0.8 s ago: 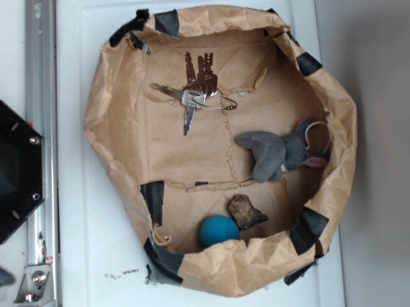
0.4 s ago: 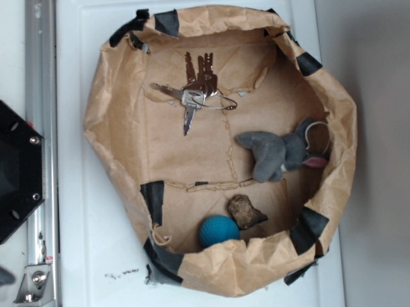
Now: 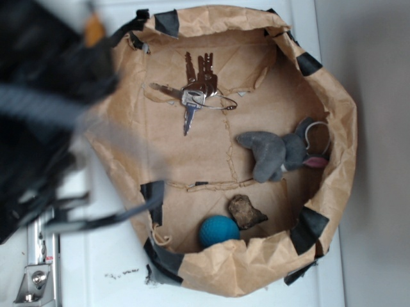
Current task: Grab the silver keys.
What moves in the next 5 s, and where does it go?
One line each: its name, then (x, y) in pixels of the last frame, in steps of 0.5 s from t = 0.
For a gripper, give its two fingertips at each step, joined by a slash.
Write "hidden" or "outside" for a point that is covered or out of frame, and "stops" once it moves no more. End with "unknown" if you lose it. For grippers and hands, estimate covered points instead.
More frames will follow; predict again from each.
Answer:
black robot gripper: (26, 138)/(80, 150) (151, 138)/(214, 148) (195, 141)/(253, 152) (185, 111)/(240, 127) (191, 110)/(243, 126) (209, 107)/(255, 121) (209, 100)/(251, 111) (203, 93)/(242, 102) (194, 90)/(232, 98) (193, 91)/(218, 97) (194, 91)/(206, 95)

